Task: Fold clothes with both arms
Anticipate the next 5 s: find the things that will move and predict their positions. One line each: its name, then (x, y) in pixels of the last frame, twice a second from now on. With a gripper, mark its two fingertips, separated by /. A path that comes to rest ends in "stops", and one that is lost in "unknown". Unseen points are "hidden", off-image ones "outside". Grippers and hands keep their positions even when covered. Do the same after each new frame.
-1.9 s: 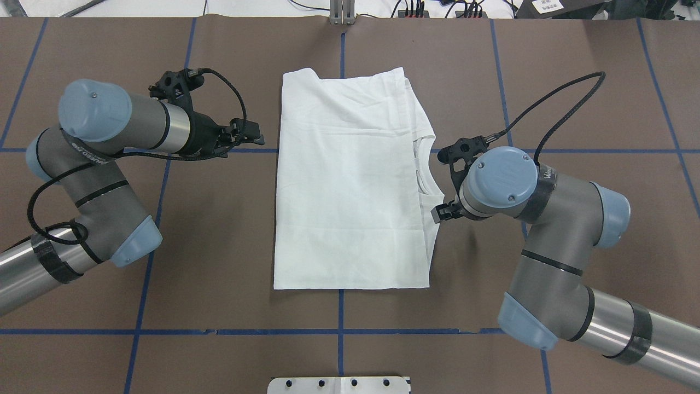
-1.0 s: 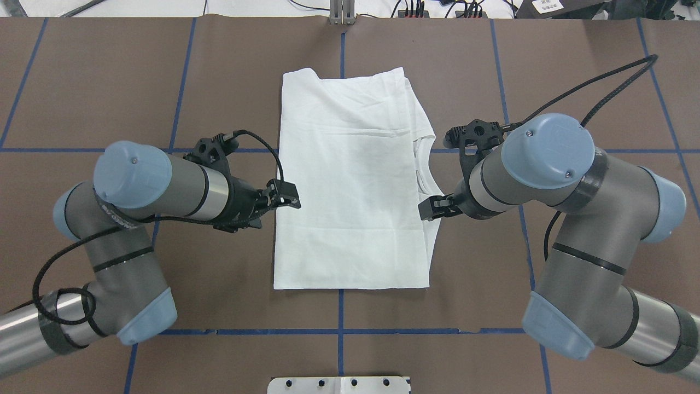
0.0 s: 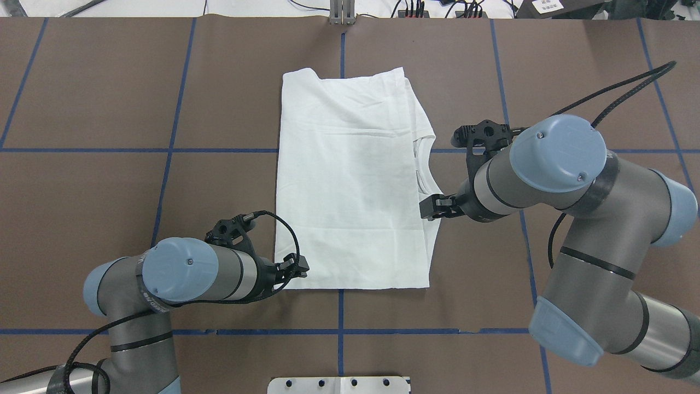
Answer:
robot's left gripper: (271, 290)/(304, 272) (277, 287)/(302, 274) (278, 284)/(301, 272) (286, 279)/(296, 274) (291, 277)/(292, 276) (292, 275)/(294, 274) (297, 274)/(298, 274) (300, 274)/(301, 273) stops
robot's right gripper: (430, 216)/(476, 213) (431, 216)/(477, 213) (432, 217)/(478, 214) (433, 217)/(478, 214) (433, 217)/(478, 214) (422, 227)/(467, 230) (398, 255)/(440, 274) (396, 255)/(429, 284) (391, 260)/(424, 289) (392, 267)/(425, 295) (397, 268)/(429, 296)

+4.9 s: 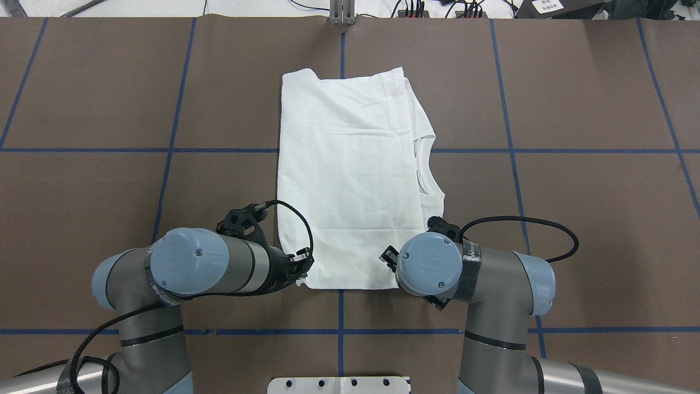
white shirt: (353, 183) (353, 183) (353, 183) (354, 184) (358, 188) (359, 187) (359, 187) (353, 213) (350, 227) (348, 236) (347, 233)
robot's left gripper: (303, 273)/(304, 272) (303, 273)/(305, 272) (303, 273)/(304, 272) (303, 272)/(304, 272) (303, 273)/(304, 272) (304, 273)/(305, 272) (306, 275)/(307, 274) (298, 299)/(300, 299) (287, 348)/(288, 347) (280, 350)/(281, 349) (284, 273)/(286, 273)
robot's right gripper: (395, 268)/(428, 295) (398, 269)/(431, 296) (399, 272)/(428, 297) (400, 273)/(425, 294) (408, 280)/(411, 283) (406, 277)/(408, 278) (403, 273)/(405, 275) (397, 294)/(399, 296) (386, 347)/(389, 349) (391, 324)/(393, 326) (395, 262)/(397, 264)

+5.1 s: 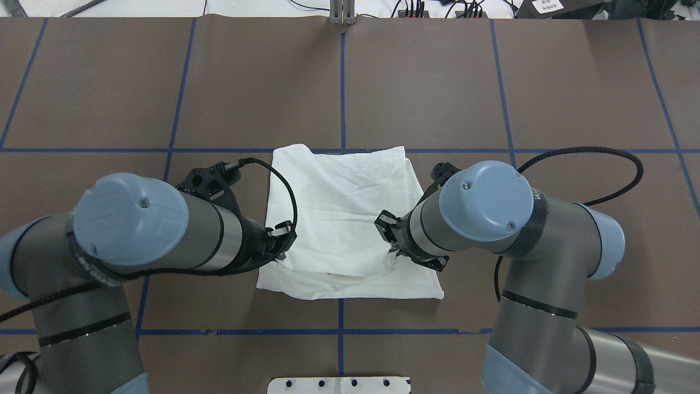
white shirt: (347, 229) (350, 219) (348, 214) (347, 209) (348, 202) stops
robot's left gripper: (279, 252)/(281, 251) (276, 210)/(277, 209) (272, 194)/(274, 193) (277, 177)/(278, 177) (276, 165)/(277, 164) (280, 161)/(281, 160) (276, 160)/(287, 152) (251, 147)/(278, 126) (222, 131)/(253, 110) (213, 130)/(248, 106) (212, 129)/(247, 106)
robot's right gripper: (394, 248)/(396, 250) (398, 213)/(401, 214) (382, 193)/(384, 194) (386, 178)/(388, 179) (381, 170)/(383, 171) (386, 161)/(389, 162) (378, 150)/(396, 166) (363, 147)/(395, 172) (345, 181)/(382, 196) (339, 186)/(377, 189) (343, 165)/(380, 165)

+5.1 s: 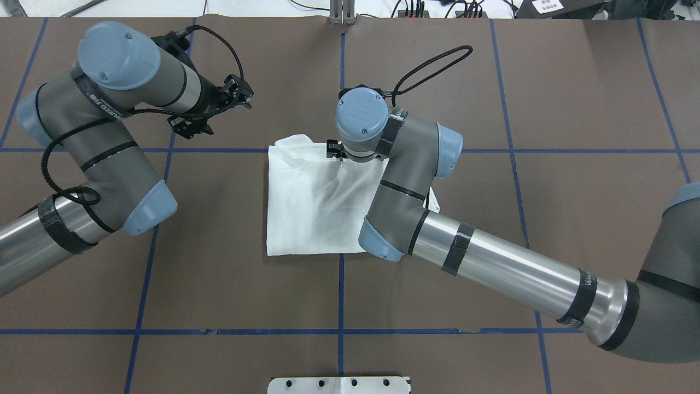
robot's left gripper: (212, 129)/(247, 106) (202, 119)/(239, 99) (137, 88)/(178, 79) (24, 67)/(69, 73) outside outside outside outside outside stops
robot's right gripper: (343, 157)/(380, 157) (349, 130)/(387, 129) (420, 98)/(459, 96) (546, 96)/(588, 87) (673, 134)/outside outside outside outside outside outside outside

